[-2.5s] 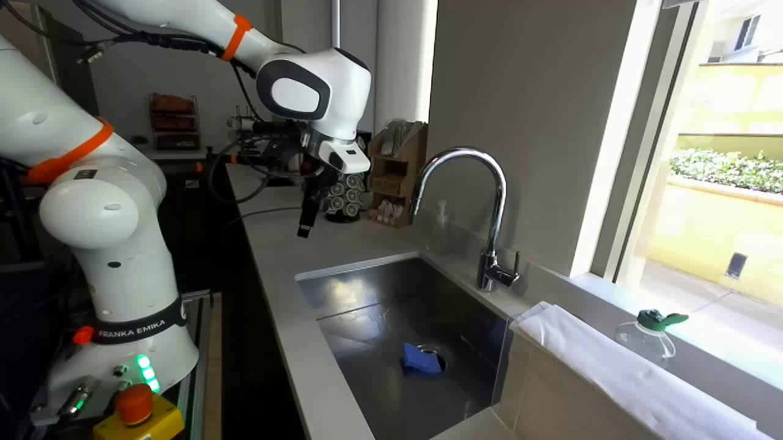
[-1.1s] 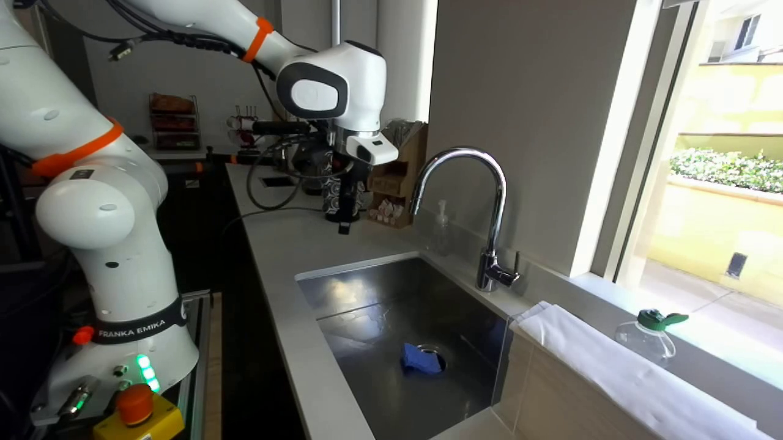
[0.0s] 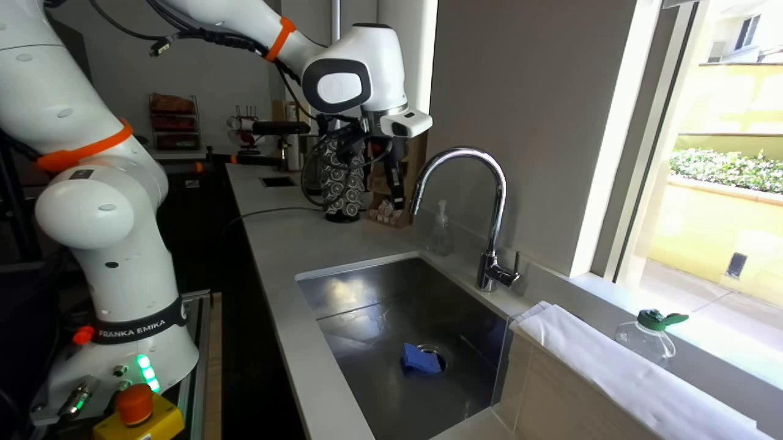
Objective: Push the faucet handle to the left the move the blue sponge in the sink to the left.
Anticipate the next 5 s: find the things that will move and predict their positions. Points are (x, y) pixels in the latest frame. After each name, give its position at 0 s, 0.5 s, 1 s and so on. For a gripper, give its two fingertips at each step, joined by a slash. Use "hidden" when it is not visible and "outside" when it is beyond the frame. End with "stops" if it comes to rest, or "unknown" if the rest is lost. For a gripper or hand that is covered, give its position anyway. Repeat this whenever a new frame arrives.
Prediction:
gripper: (399, 210)/(399, 207) (412, 205)/(412, 204) (414, 201)/(414, 201) (416, 200)/(416, 200) (413, 197)/(413, 197) (410, 194)/(410, 194) (407, 192)/(407, 191) (403, 187)/(402, 187) (403, 192)/(403, 192) (405, 196)/(405, 196) (410, 195)/(410, 195)

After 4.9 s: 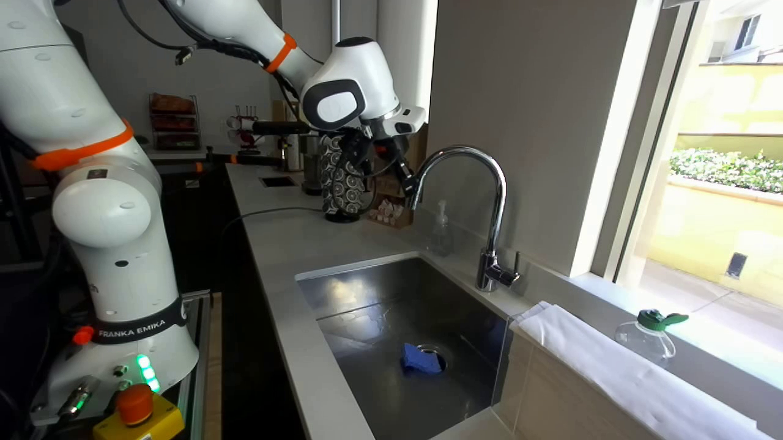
gripper: (409, 195)/(409, 195) (410, 193)/(410, 193) (411, 192)/(411, 191) (412, 190)/(412, 190) (412, 198)/(412, 198) (404, 226)/(404, 225) (390, 267)/(390, 267) (391, 272)/(391, 272) (394, 277)/(394, 277) (402, 311)/(401, 310) (408, 341)/(408, 341)

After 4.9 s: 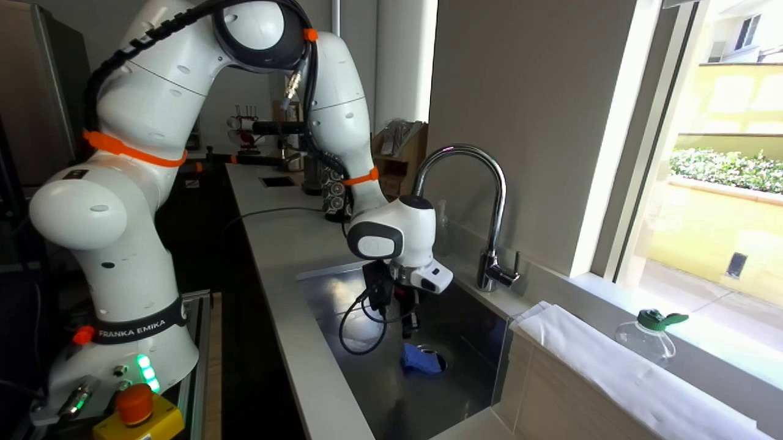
blue sponge: (421, 359) (421, 359) (421, 359) (421, 359) (421, 360) (422, 360) (422, 360) (422, 360) (421, 358) (417, 347) (413, 339)
gripper: (406, 336)/(406, 336) (411, 350)/(411, 350) (412, 359)/(412, 359) (415, 354)/(415, 353) (419, 345)/(419, 345) (417, 348)/(417, 348) (415, 355)/(415, 355) (415, 355)/(415, 355) (414, 352)/(413, 352) (409, 343)/(409, 343) (404, 336)/(404, 336)

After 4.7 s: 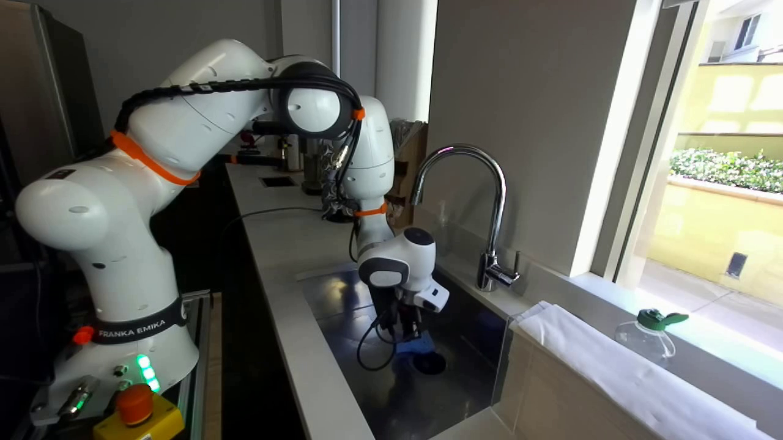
blue sponge: (415, 342) (411, 336) (406, 330) (404, 326) stops
gripper: (407, 340)/(407, 339) (403, 334)/(403, 334) (398, 328)/(398, 328) (394, 324)/(394, 324) (395, 321)/(395, 321) (397, 317)/(397, 316) (398, 316)/(398, 316) (399, 316)/(399, 316) (402, 317)/(402, 317) (406, 315)/(400, 303) (415, 316)/(404, 294)

